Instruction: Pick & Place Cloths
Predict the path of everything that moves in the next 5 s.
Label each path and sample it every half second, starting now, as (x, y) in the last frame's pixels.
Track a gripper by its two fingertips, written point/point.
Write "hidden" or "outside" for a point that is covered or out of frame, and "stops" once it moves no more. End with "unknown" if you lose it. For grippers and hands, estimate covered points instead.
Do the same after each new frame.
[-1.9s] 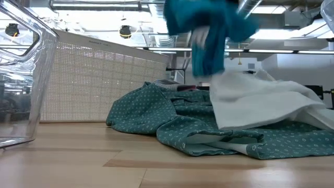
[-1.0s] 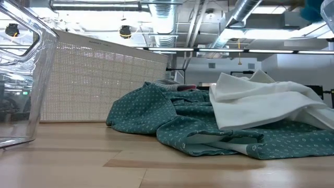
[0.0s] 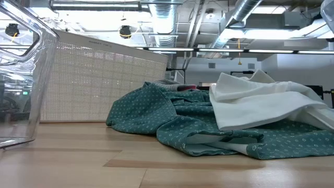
robot's left gripper: outside outside outside outside (166, 11)/outside (171, 55)/(180, 52) (169, 77)/(178, 77) (173, 80)/(174, 80) (169, 35)/(170, 35) (176, 55)/(183, 50) (170, 79)/(181, 77)

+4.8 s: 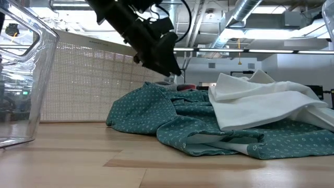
gray and pink socks: (175, 87) (176, 89) (179, 73) hidden hidden hidden (1, 70) (3, 78) (5, 86) (6, 88) (6, 88)
robot's left gripper: (169, 70)/(180, 69) (170, 89)/(176, 88) (177, 60)/(177, 60) outside outside outside outside outside outside outside outside
robot's right gripper: outside outside outside outside outside outside outside outside (217, 20)/(218, 34) (190, 84)/(191, 85) (190, 100)/(190, 99)

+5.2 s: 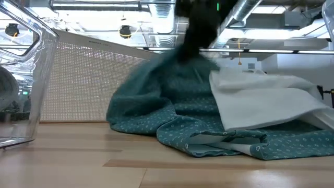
green patterned garment: (206, 110) (204, 92) (208, 82) (217, 79) (185, 62) (139, 41) (96, 20) (106, 36) (103, 63) (102, 81) hidden
large white cloth: (269, 101) (266, 105) (271, 105) (284, 104) (277, 107) (263, 111) (252, 115) stops
white socks: (256, 79) (258, 84) (266, 88) (281, 90) (276, 92) (265, 94) (256, 96) stops
robot's left gripper: outside outside outside outside outside outside outside outside (114, 32)/(114, 32) (110, 48)/(114, 46) (100, 51)/(109, 42)
robot's right gripper: (180, 62)/(180, 62) outside outside outside outside outside outside outside outside outside/(210, 7) (225, 39)/(226, 45)

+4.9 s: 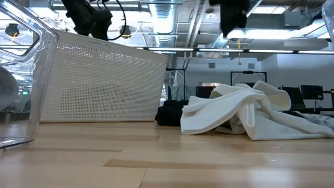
white socks: (256, 96) (256, 96) (253, 99) (246, 80) (230, 56) (217, 39) (194, 36) hidden hidden hidden hidden
robot's left gripper: (99, 53)/(108, 47) (113, 8)/outside outside outside outside (194, 8)/outside (197, 5)/outside outside outside outside outside
robot's right gripper: (221, 32)/(223, 39) (259, 86)/(257, 88) (266, 111)/(266, 111) (240, 67)/(240, 67) (217, 18)/(217, 18) outside outside outside outside stops

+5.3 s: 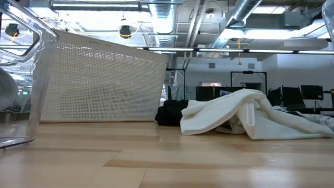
gray and pink socks: (6, 88) (5, 93) (5, 94) (5, 94) (5, 94) (5, 94) (5, 94) (6, 95) stops
robot's right gripper: outside outside outside outside outside outside outside outside/(200, 2) outside/(199, 2) (206, 2)/(206, 5) (244, 44)/(246, 44)

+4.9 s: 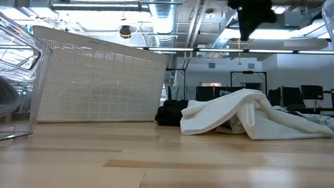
blue socks: (229, 96) hidden hidden hidden (232, 63) (242, 64) (243, 85) (243, 80) (239, 63) (222, 27) (218, 29)
black garment: (222, 113) (222, 113) (222, 113) (223, 106) (228, 98) (233, 98) (230, 105) stops
robot's right gripper: (240, 40)/(242, 41) (230, 66)/(238, 67) (222, 90)/(234, 93) (229, 104)/(230, 104) (218, 35)/(219, 36) (232, 66)/(235, 68) (229, 81)/(239, 83) (236, 85)/(242, 84) (236, 42)/(236, 42) outside outside

